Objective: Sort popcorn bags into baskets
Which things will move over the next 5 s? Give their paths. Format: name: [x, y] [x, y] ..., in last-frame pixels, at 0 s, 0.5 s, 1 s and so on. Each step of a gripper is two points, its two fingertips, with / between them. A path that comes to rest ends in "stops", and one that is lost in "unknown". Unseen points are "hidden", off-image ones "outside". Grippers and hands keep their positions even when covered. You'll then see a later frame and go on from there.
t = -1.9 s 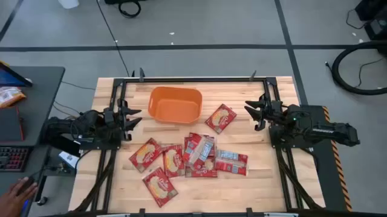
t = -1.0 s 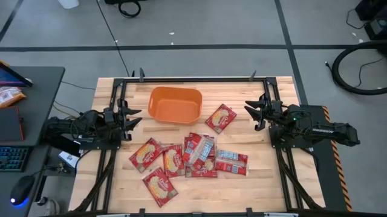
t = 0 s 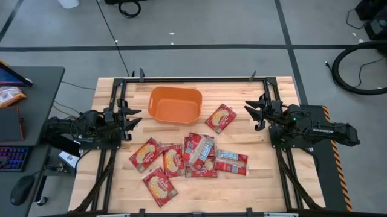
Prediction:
orange plastic basket: [175, 105] [175, 105] [175, 105] [175, 105] [175, 104] [174, 98] stops
robot's left gripper: [141, 110]/[142, 117] [142, 112]/[141, 118] [142, 113]/[141, 118] [140, 113]/[139, 119] [138, 111]/[136, 117] [137, 106]/[136, 112] stops
robot's right gripper: [244, 106]/[245, 101] [250, 105]/[250, 100] [230, 113]/[230, 109] [210, 120]/[210, 115] [195, 132]/[195, 127] [196, 111]/[197, 106] [204, 138]/[203, 133] [211, 153]/[208, 145] [209, 155]/[205, 148] [205, 150]/[204, 148] [204, 144]/[204, 144]

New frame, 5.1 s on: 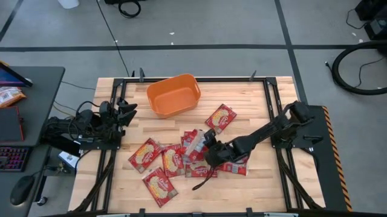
red popcorn bag: [196, 146] [193, 134] [183, 116] [176, 102] [173, 98] [180, 100] stops
robot's right gripper: [204, 142]/[204, 142] [197, 127]/[197, 127] [189, 109]/[189, 109] [186, 90]/[186, 90] [181, 89]/[181, 89] [182, 103]/[182, 98] [186, 126]/[184, 120] [206, 129]/[204, 123] [225, 126]/[221, 119] [228, 125]/[225, 119] [226, 126]/[224, 122]

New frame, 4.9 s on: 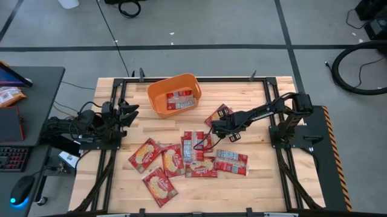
red popcorn bag: [220, 118] [211, 117] [203, 116] [182, 113] [174, 101] stops
robot's right gripper: [226, 126]/[224, 121] [225, 124]/[224, 124] [208, 121]/[208, 120] [188, 118]/[188, 117] [180, 106]/[180, 105] [182, 98]/[182, 94] [190, 129]/[186, 123] [209, 150]/[204, 144] [219, 158]/[217, 152] [225, 174]/[224, 167] [229, 174]/[229, 167]

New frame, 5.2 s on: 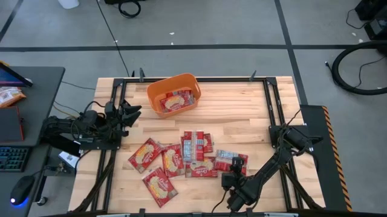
red popcorn bag: [231, 162] [232, 161] [224, 150] [213, 137] [195, 117] [181, 101] stops
robot's right gripper: [230, 173]/[231, 166] [232, 170]/[233, 165] [233, 162]/[233, 161] [215, 143]/[215, 142] [195, 123]/[195, 123] [180, 105]/[180, 105] [181, 98]/[180, 95] [183, 128]/[181, 124] [206, 145]/[202, 141] [205, 153]/[201, 150] [200, 154]/[198, 152]

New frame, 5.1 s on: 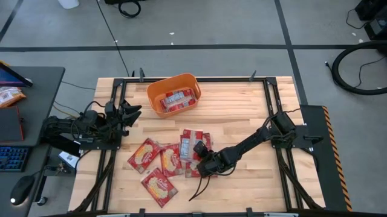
red popcorn bag: [191, 145] [189, 143] [187, 139] [192, 134] [199, 132] [200, 136] [195, 139] [191, 143] [186, 145] [180, 140] [180, 115]
robot's left gripper: [142, 106]/[142, 111] [142, 106]/[142, 111] [142, 107]/[142, 112] [152, 111]/[154, 115] [154, 106]/[156, 111] [163, 126]/[162, 131] [171, 137]/[170, 143] [181, 133]/[180, 144] [182, 137]/[179, 148] [182, 141]/[181, 144] [177, 117]/[177, 119]
robot's right gripper: [200, 154]/[198, 152] [197, 149]/[197, 149] [194, 143]/[194, 143] [199, 138]/[199, 137] [206, 134]/[205, 134] [206, 142]/[206, 142] [200, 144]/[200, 144] [198, 148]/[198, 148] [192, 151]/[192, 151] [189, 149]/[190, 148] [201, 136]/[203, 129]

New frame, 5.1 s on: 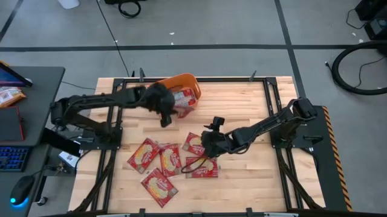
red popcorn bag: [180, 110] [173, 96] [171, 99] stops
red popcorn bag: [144, 156] [144, 156] [144, 156] [144, 156] [144, 156] [144, 156] [144, 156] [144, 155] [145, 155] [154, 152] [162, 151]
robot's left gripper: [178, 112]/[178, 113] [172, 97]/[172, 98] [169, 95]/[170, 98] [174, 92]/[174, 99] [169, 131]/[171, 138] [157, 149]/[162, 155] [150, 157]/[156, 162] [148, 158]/[154, 163] [146, 159]/[151, 163] [147, 163]/[147, 164] [163, 150]/[164, 151]
robot's right gripper: [202, 134]/[204, 126] [202, 134]/[204, 127] [202, 138]/[203, 131] [202, 137]/[203, 130] [202, 137]/[204, 130] [203, 145]/[204, 138] [203, 153]/[203, 146] [204, 156]/[204, 149] [205, 157]/[204, 150] [205, 159]/[204, 152] [205, 161]/[204, 154]

